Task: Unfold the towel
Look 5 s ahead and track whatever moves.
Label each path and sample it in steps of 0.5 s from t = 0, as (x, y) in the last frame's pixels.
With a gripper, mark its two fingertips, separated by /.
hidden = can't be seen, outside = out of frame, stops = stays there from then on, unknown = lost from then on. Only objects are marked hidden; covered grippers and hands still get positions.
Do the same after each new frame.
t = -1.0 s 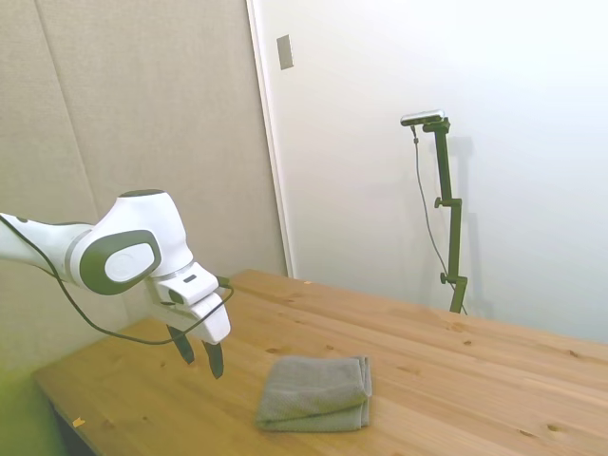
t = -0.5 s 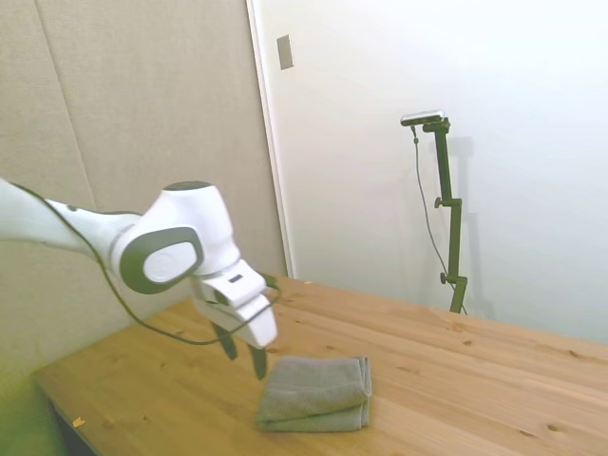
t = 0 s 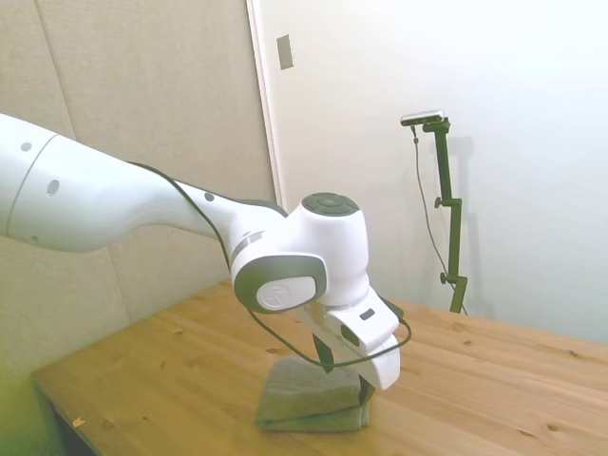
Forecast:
gray towel: (316, 394) (316, 394) (316, 394) (315, 394) (314, 394) (304, 385) (293, 374) (286, 364) (280, 363) (273, 366) (269, 369)
gripper: (363, 401)/(331, 370) (371, 416)/(338, 382) (367, 412)/(337, 380) (359, 406)/(338, 385) (347, 392)/(339, 383) (289, 341)/(289, 341) (252, 318)/(252, 318) (249, 299)/(249, 299) (230, 307)/(230, 307) (213, 315)/(213, 315) (216, 317)/(203, 316)

